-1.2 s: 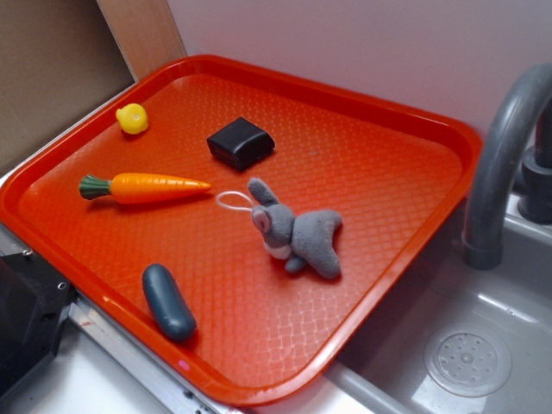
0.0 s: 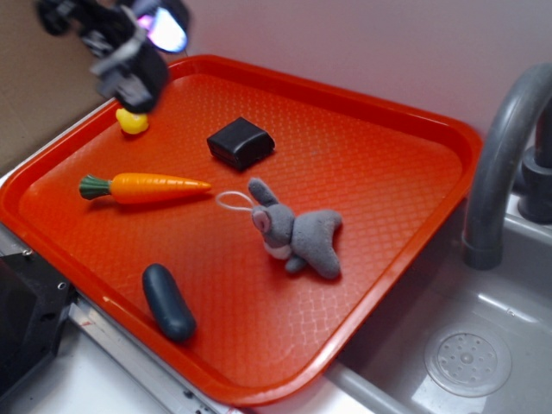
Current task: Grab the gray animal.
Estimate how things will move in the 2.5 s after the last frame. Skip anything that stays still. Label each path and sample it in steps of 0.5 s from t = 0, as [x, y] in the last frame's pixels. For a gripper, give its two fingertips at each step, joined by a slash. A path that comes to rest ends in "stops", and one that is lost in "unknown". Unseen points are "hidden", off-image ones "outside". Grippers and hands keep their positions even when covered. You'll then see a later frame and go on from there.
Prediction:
gray plush bunny: [298, 234] [298, 234] [298, 234] [302, 230] [290, 216] [214, 116]
robot's right gripper: [208, 32]/[194, 74] [290, 113]/[270, 164] [324, 177]/[306, 227] [330, 199]/[315, 250] [326, 201]/[315, 242] [241, 99]/[242, 133]

